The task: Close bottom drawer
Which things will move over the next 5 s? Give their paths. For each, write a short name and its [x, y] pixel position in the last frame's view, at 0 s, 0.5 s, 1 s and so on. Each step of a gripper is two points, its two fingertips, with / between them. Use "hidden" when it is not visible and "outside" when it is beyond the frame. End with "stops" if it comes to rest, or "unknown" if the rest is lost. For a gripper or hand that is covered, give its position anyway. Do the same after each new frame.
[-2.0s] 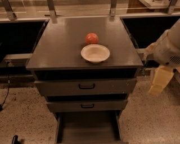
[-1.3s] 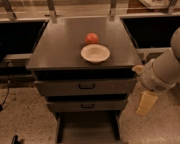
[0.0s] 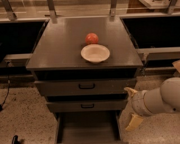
robot gripper with yellow fingers: [125, 89]/[127, 130] [122, 91]/[125, 130] [120, 93]/[123, 131] [118, 99]/[121, 136] [115, 105]/[118, 141] [112, 110]/[116, 143] [110, 116]/[117, 143] [109, 121]/[117, 143] [107, 126]/[115, 143] [107, 136]/[114, 143] [106, 141]/[114, 143]

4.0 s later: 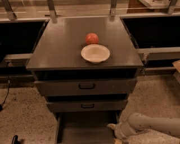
robot gripper with yellow fingers: [107, 126]/[115, 143] [107, 136]/[114, 143] [106, 141]/[114, 143] [106, 143]/[113, 143] [106, 143]/[113, 143] [106, 143]/[112, 143] [106, 143]/[111, 143] [106, 143]/[111, 143] [106, 143]/[111, 143] [106, 142]/[110, 143] [105, 136]/[109, 143]

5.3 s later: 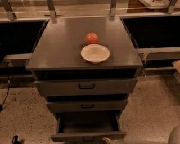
grey drawer with black handle: [88, 127] [88, 127] [88, 127] [88, 127] [88, 124] [88, 122] [88, 122] [88, 122] [88, 122] [88, 121] [88, 118]
robot gripper with yellow fingers: [103, 139]/[105, 143] [102, 141]/[103, 143] [101, 142]/[103, 143] [101, 140]/[102, 143] [102, 134]/[105, 143] [103, 129]/[106, 143] [102, 129]/[105, 143] [101, 131]/[100, 140] [101, 131]/[101, 138] [101, 129]/[102, 139] [104, 122]/[106, 143]

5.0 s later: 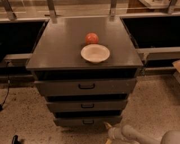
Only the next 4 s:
robot gripper with yellow fingers: [104, 122]/[106, 143] [106, 122]/[108, 143] [112, 123]/[116, 143] [112, 122]/[118, 143] [115, 120]/[121, 143] [112, 121]/[117, 143] [109, 125]/[112, 139] [108, 122]/[111, 137] [107, 120]/[109, 135]

